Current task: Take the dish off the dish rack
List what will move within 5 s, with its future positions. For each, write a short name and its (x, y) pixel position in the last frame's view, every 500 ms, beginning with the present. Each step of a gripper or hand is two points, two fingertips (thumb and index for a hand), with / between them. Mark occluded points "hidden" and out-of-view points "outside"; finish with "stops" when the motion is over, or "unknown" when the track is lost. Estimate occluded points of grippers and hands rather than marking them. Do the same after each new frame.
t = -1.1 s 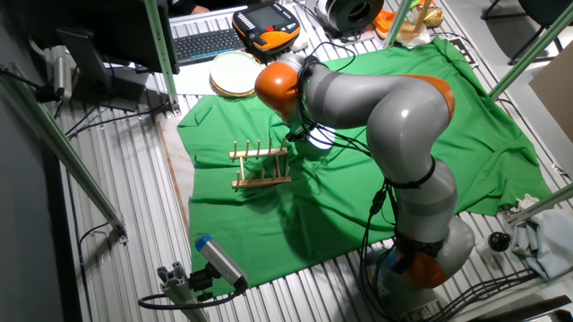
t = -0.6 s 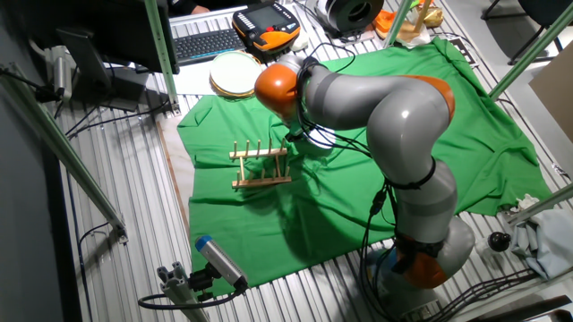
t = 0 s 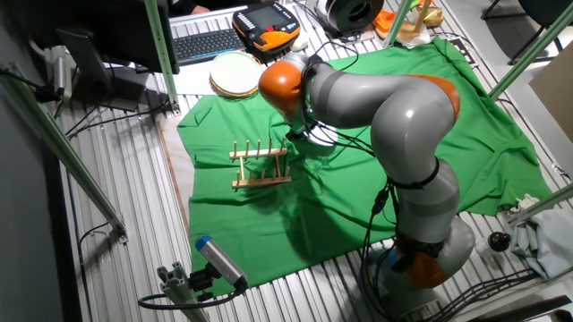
human hand: (204, 10)/(209, 12) (204, 10)/(209, 12) (204, 10)/(209, 12) (204, 10)/(209, 12) (204, 10)/(209, 12) (204, 9)/(210, 12) (209, 5)/(211, 10) (224, 39)/(222, 49) (237, 111)/(234, 127) (231, 115)/(227, 129) (227, 63)/(224, 76)
gripper: (304, 137)/(306, 135) (302, 139)/(303, 139) (300, 141)/(302, 140) (298, 142)/(304, 138) (300, 136)/(306, 132) (303, 128)/(303, 128) (301, 128)/(301, 128) (302, 130)/(302, 130) (295, 128)/(295, 128) (292, 128)/(292, 128) (290, 127)/(290, 127)

